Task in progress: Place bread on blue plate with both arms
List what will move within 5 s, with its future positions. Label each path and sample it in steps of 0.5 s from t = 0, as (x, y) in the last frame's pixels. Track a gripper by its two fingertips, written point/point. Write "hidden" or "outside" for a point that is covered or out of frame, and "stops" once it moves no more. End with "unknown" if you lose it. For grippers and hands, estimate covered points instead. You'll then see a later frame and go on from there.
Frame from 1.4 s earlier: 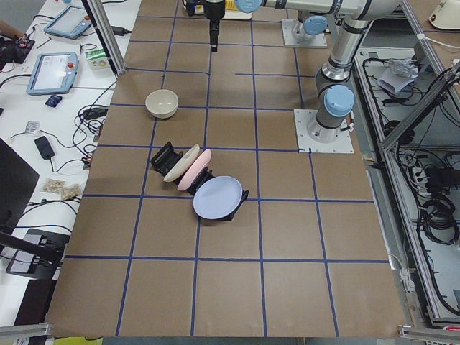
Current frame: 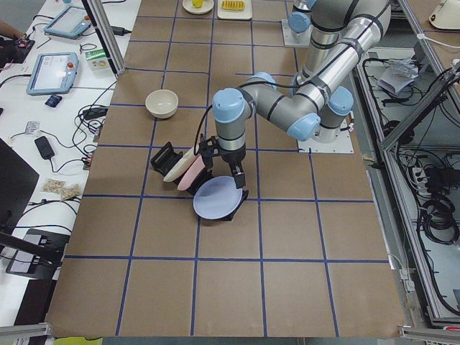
blue plate: (218, 197) (218, 197) (218, 197) (219, 197) (221, 198) (224, 199) (230, 194) (236, 187) (237, 154) (234, 118) (205, 61)
right gripper: (241, 188)/(239, 180) (240, 212)/(237, 203) (239, 218)/(235, 210) (237, 219)/(233, 212) (234, 219)/(232, 214) (232, 219)/(230, 216) (235, 213)/(234, 210) (239, 204)/(237, 201) (241, 171)/(240, 168) (239, 134)/(238, 131) (210, 78)/(209, 75)

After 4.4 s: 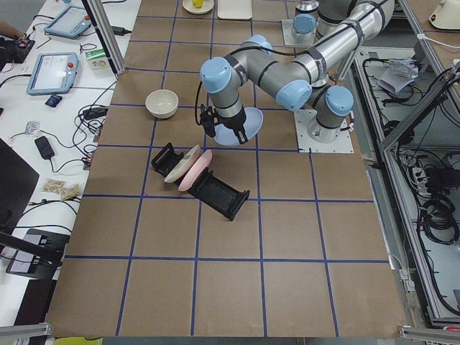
blue plate: (239, 127) (208, 67) (206, 63) (208, 66) stops
yellow ridged bread: hidden hidden hidden hidden (207, 28) (210, 44) (210, 53) (211, 64) (211, 70) stops
right gripper: (244, 143)/(242, 140) (213, 84)/(212, 81) (210, 80)/(209, 77) (210, 82)/(210, 79) (209, 84)/(209, 81) (204, 81)/(205, 77) (209, 70)/(210, 66) (216, 55)/(216, 51) (220, 48)/(220, 45) stops
left gripper: outside outside outside outside (204, 30)/(204, 26) (207, 46)/(207, 42) (208, 55)/(207, 51) (209, 67)/(208, 62) (208, 67)/(208, 62) (206, 57)/(206, 52) (205, 32)/(205, 28)

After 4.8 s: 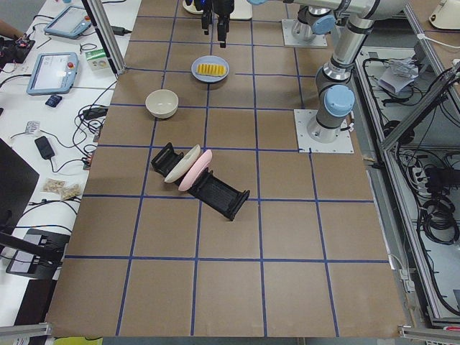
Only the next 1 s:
left gripper: (206, 35)/(206, 31) (203, 25)/(203, 21) (200, 15)/(200, 11)

